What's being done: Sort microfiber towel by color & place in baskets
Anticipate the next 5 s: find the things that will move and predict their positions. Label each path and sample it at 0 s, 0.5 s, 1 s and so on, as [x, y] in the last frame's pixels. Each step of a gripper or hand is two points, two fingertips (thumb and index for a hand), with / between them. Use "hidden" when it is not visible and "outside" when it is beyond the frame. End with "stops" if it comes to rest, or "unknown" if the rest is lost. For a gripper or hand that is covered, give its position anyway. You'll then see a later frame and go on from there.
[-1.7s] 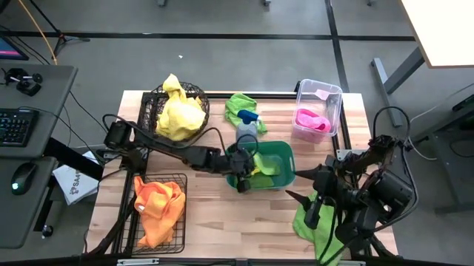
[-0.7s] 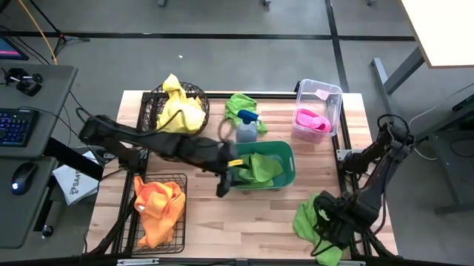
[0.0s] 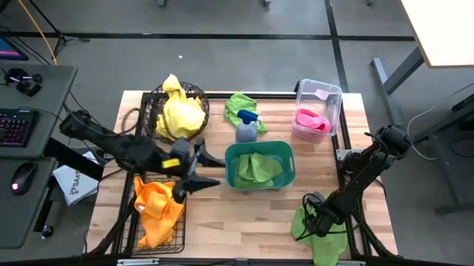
green microfiber towel: [321, 232] [286, 198] [251, 164] [253, 165] [254, 166] stops
robot's left gripper: [227, 167]/[222, 183] [197, 136]/[193, 153] [191, 124]/[189, 141] [170, 117]/[165, 134] [171, 118]/[168, 135] [176, 95]/[180, 107] [210, 79]/[216, 84] [228, 92]/[235, 94] [229, 107]/[237, 110] [240, 93]/[246, 98] [202, 47]/[208, 53]
robot's right gripper: [315, 222]/[325, 215] [300, 222]/[300, 221] [261, 165]/[261, 164] [263, 164]/[263, 164] [261, 173]/[264, 171] [269, 163]/[273, 148] [272, 95]/[281, 84] [272, 93]/[283, 87] [270, 95]/[281, 89] [270, 95]/[281, 88] [249, 91]/[258, 87]

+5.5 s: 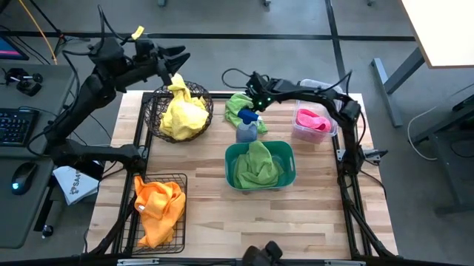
green microfiber towel: [256, 167] [257, 171] [257, 173] [257, 174] [257, 174] [257, 174] [256, 175] [255, 176] [255, 177] hidden hidden
green microfiber towel: [244, 113] [244, 113] [250, 107] [268, 124] [292, 159] [277, 154] [270, 168] [262, 177] [258, 176] [256, 176] [253, 177]
robot's left gripper: [185, 48]/[189, 54] [186, 49]/[190, 54] [183, 42]/[187, 48] [181, 38]/[185, 45] [189, 27]/[192, 34] [194, 29]/[197, 35] [177, 25]/[179, 34] [174, 34]/[176, 43] [188, 83]/[180, 95] [206, 94]/[203, 106] [197, 88]/[196, 99]
robot's right gripper: [244, 115]/[253, 109] [249, 127]/[258, 120] [256, 120]/[257, 119] [269, 87]/[269, 87] [302, 135]/[302, 135] [278, 153]/[278, 153] [281, 169]/[281, 169] [257, 173]/[257, 173] [261, 169]/[261, 169] [265, 168]/[265, 168] [261, 170]/[266, 162]

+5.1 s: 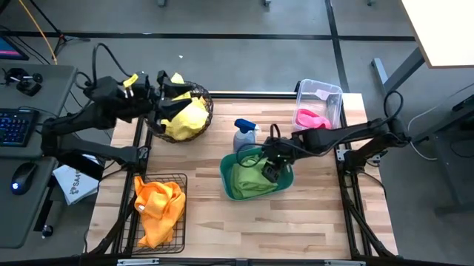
robot's left gripper: [194, 88]/[193, 99] [198, 110]/[197, 120] [184, 118]/[184, 118] [179, 123]/[179, 123] [181, 132]/[181, 132] [184, 138]/[184, 138] [185, 138]/[185, 138] [185, 138]/[185, 138] [191, 151]/[191, 151] [186, 149]/[186, 149] [186, 153]/[186, 153]
robot's right gripper: [262, 170]/[267, 161] [283, 146]/[288, 139] [315, 128]/[316, 128] [305, 146]/[305, 146] [305, 145]/[305, 145] [310, 145]/[310, 145] [297, 155]/[297, 155] [294, 159]/[294, 159] [292, 162]/[292, 162] [295, 161]/[295, 161] [300, 156]/[300, 156]

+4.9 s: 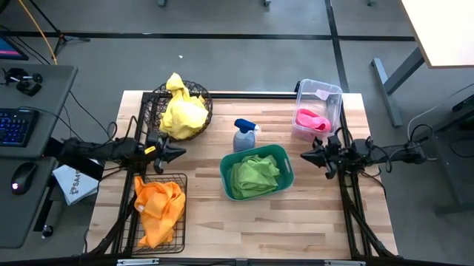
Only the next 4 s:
human hand: outside outside outside outside outside outside [0, 203]/[7, 200] [10, 180]/[24, 165] [8, 182]/[20, 166]

